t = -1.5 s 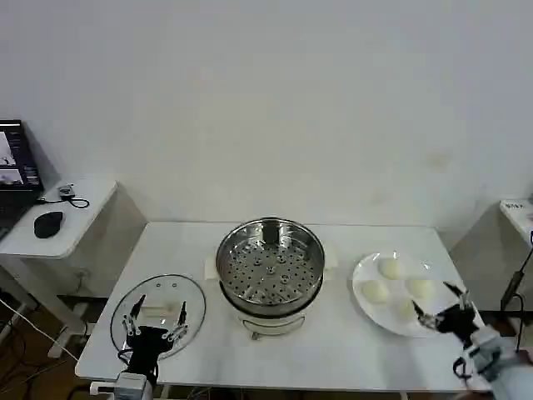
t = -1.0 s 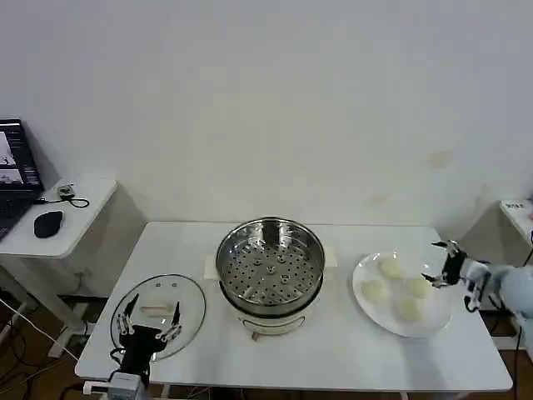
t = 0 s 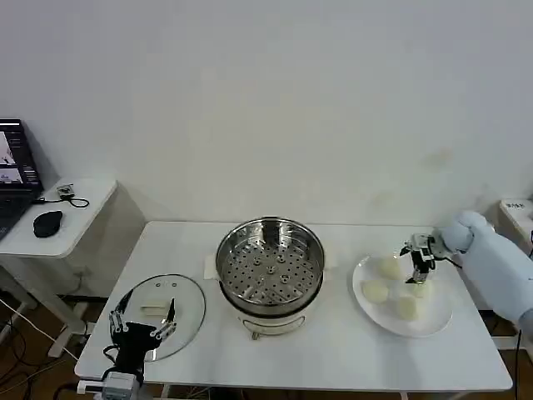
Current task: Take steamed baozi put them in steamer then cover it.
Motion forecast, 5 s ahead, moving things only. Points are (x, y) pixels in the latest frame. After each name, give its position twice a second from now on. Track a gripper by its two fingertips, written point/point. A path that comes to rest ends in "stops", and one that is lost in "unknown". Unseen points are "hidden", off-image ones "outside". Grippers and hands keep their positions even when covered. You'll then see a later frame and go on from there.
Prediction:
white baozi: (391, 267) (391, 267) (391, 267) (390, 248) (365, 218) (317, 214) (273, 238) (267, 242) stops
robot's left gripper: (138, 288)/(174, 295) (137, 289)/(173, 297) (138, 289)/(174, 297) (140, 288)/(175, 296) (134, 287)/(170, 295) (122, 289)/(159, 296) (116, 299)/(155, 303) (114, 302)/(152, 305) (114, 301)/(152, 304) (115, 296)/(153, 300) (130, 286)/(167, 292)
robot's right gripper: (401, 282)/(396, 259) (395, 281)/(391, 262) (395, 277)/(391, 259) (400, 256)/(394, 237) (365, 219)/(356, 198) (306, 226)/(292, 207) (280, 249)/(263, 235) (277, 250)/(259, 239) (276, 248)/(254, 235) (298, 223)/(278, 203) (381, 255)/(368, 229)

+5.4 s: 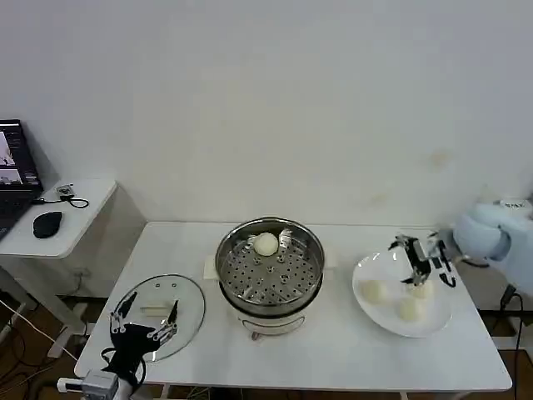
white baozi: (375, 291) (375, 291) (375, 291) (372, 291) (378, 281) (373, 246) (323, 229) (265, 242) (246, 260) (242, 265) (242, 266)
robot's left gripper: (141, 289)/(177, 296) (139, 293)/(175, 299) (134, 295)/(170, 301) (135, 295)/(171, 301) (134, 294)/(170, 300) (134, 288)/(171, 294) (123, 286)/(159, 292) (108, 286)/(147, 290) (104, 285)/(142, 288) (103, 285)/(142, 289) (111, 283)/(149, 288)
robot's right gripper: (398, 289)/(388, 262) (392, 304)/(385, 278) (377, 303)/(371, 278) (372, 303)/(367, 283) (378, 295)/(373, 276) (371, 254)/(366, 233) (314, 240)/(307, 219) (258, 259)/(254, 238) (240, 277)/(238, 256) (237, 281)/(235, 255) (274, 259)/(269, 231)

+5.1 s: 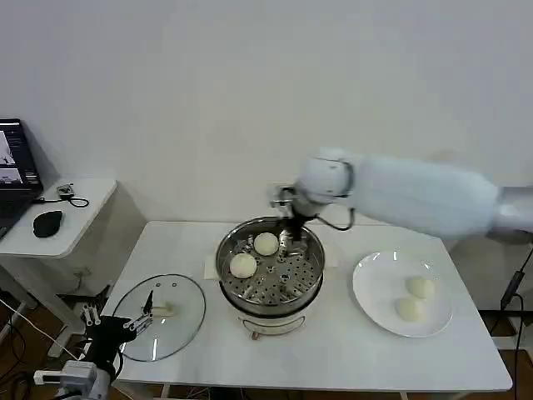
white baozi: (409, 309) (409, 309) (409, 309) (409, 309) (409, 308) (408, 300) (409, 273) (373, 238) (322, 239) (276, 268) (265, 286)
robot's left gripper: (113, 282)/(151, 287) (126, 285)/(162, 291) (127, 291)/(163, 297) (120, 295)/(156, 301) (115, 297)/(152, 302) (115, 297)/(151, 302) (116, 295)/(153, 300) (114, 294)/(151, 299) (102, 295)/(140, 299) (91, 299)/(130, 302) (89, 299)/(128, 302)
robot's right gripper: (291, 257)/(286, 229) (384, 281)/(376, 253) (424, 318)/(414, 289) (421, 322)/(414, 295) (407, 324)/(401, 299) (407, 321)/(403, 301) (413, 297)/(407, 276) (368, 243)/(362, 221) (302, 250)/(290, 230) (274, 287)/(257, 270) (273, 306)/(254, 292)

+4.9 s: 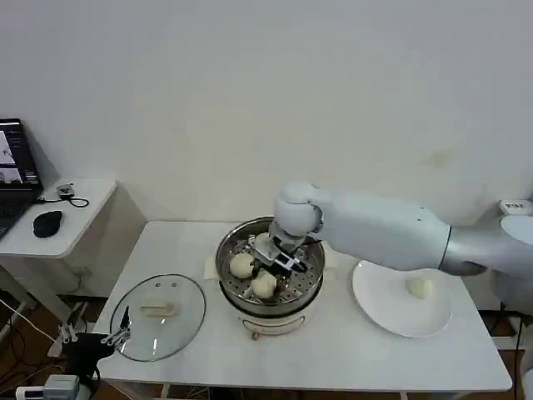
white baozi: (421, 287) (421, 287) (421, 287) (421, 287) (421, 287) (421, 287) (421, 287) (421, 287) (421, 287) (421, 284) (427, 258)
robot's left gripper: (89, 299)/(128, 302) (89, 299)/(128, 302) (92, 294)/(130, 298) (103, 287)/(140, 292) (118, 285)/(154, 292) (118, 288)/(154, 295) (111, 293)/(146, 299) (107, 296)/(142, 301) (105, 295)/(140, 300) (103, 295)/(139, 300) (106, 290)/(142, 295)
robot's right gripper: (272, 303)/(253, 288) (278, 309)/(252, 291) (276, 274)/(256, 251) (338, 248)/(327, 220) (421, 282)/(416, 254) (439, 300)/(436, 273) (429, 300)/(424, 275) (420, 300)/(413, 276) (421, 300)/(414, 277) (425, 297)/(418, 277) (428, 271)/(420, 249)

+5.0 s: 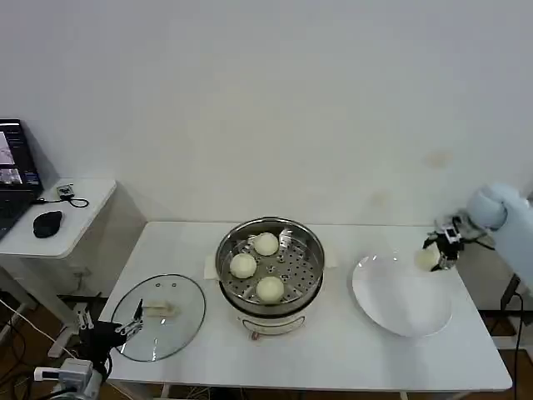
white baozi: (427, 258) (370, 221) (309, 222) (288, 246) (290, 257) stops
robot's left gripper: (106, 290)/(142, 295) (108, 288)/(144, 294) (102, 289)/(138, 295) (95, 288)/(132, 293) (94, 289)/(132, 294) (94, 290)/(131, 294) (96, 289)/(133, 294) (100, 288)/(136, 293) (107, 289)/(142, 296) (117, 288)/(142, 304) (146, 296)/(158, 315)
robot's right gripper: (428, 271)/(420, 249) (370, 231)/(363, 207) (302, 237)/(298, 213) (284, 264)/(282, 241) (291, 275)/(289, 252) (296, 276)/(293, 251) (294, 263)/(292, 237) (282, 237)/(287, 209) (305, 206)/(329, 185) (410, 246)/(444, 241) (439, 276)/(477, 274)

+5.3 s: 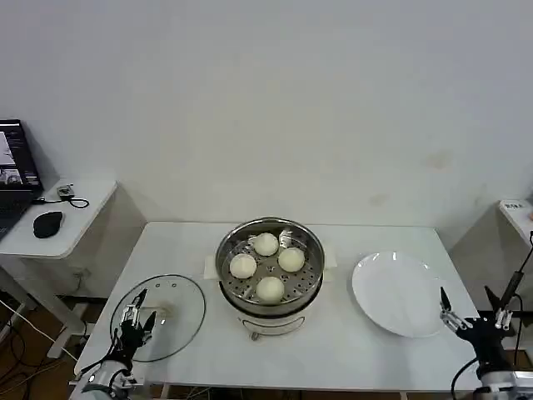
round glass lid: (158, 317) (158, 313) (157, 309) (149, 303) (131, 284) (144, 257) (193, 250) (227, 252) (255, 254) (265, 257) (270, 259)
robot's left gripper: (152, 294)/(160, 313) (158, 290)/(159, 291) (160, 288)/(160, 288) (156, 284)/(156, 284) (131, 265)/(131, 265) (142, 234)/(142, 234) (194, 224)/(194, 224) (242, 223)/(242, 223) (265, 230)/(265, 230) (275, 235)/(275, 235) (277, 237)/(277, 237)
robot's right gripper: (447, 284)/(485, 284) (448, 291)/(487, 292) (445, 293)/(484, 294) (443, 293)/(482, 293) (434, 293)/(472, 292) (426, 292)/(463, 290) (414, 295)/(450, 292) (399, 298)/(433, 293) (390, 300)/(423, 294) (384, 301)/(417, 295) (381, 302)/(413, 296)

